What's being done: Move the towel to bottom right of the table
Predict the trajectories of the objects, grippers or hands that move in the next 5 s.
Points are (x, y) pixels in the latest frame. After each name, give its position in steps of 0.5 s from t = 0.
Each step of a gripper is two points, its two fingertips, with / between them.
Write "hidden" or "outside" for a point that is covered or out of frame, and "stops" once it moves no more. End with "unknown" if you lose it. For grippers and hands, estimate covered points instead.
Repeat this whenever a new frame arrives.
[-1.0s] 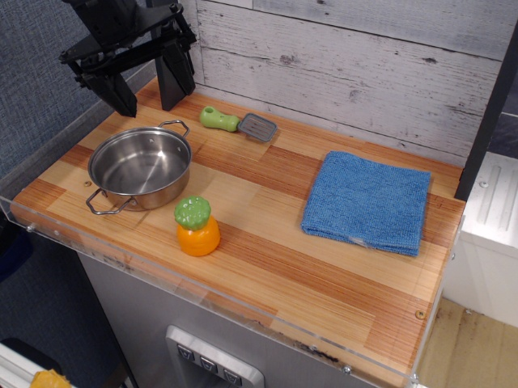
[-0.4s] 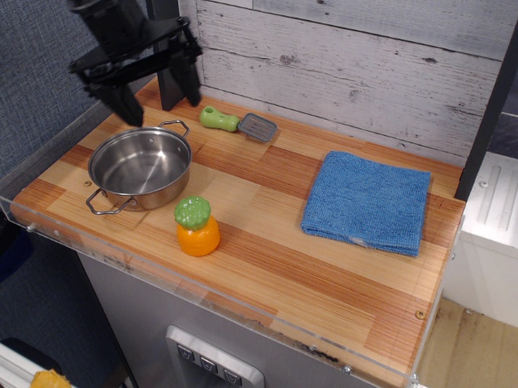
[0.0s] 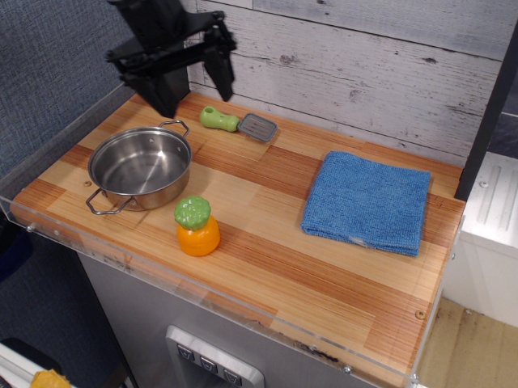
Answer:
blue folded towel: (369, 202) (369, 202) (369, 202) (369, 202) (369, 202) (375, 199) (376, 199) (370, 219) (356, 258) (349, 285) (343, 290)
black robot gripper: (172, 118)/(227, 100) (236, 137)/(292, 131) (324, 158)/(381, 161) (337, 175)/(392, 185) (344, 192)/(397, 209) (352, 194)/(403, 211) (354, 193)/(403, 216) (348, 213)/(397, 239) (331, 249)/(381, 281) (323, 275)/(373, 314) (315, 270)/(371, 299)

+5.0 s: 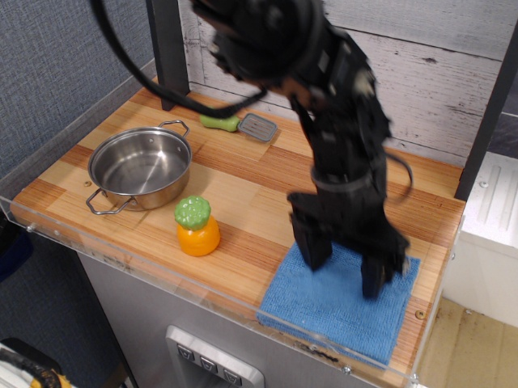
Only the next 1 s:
black robot gripper: (315, 270)/(371, 299) (332, 196)/(395, 216) (342, 156)/(414, 176)

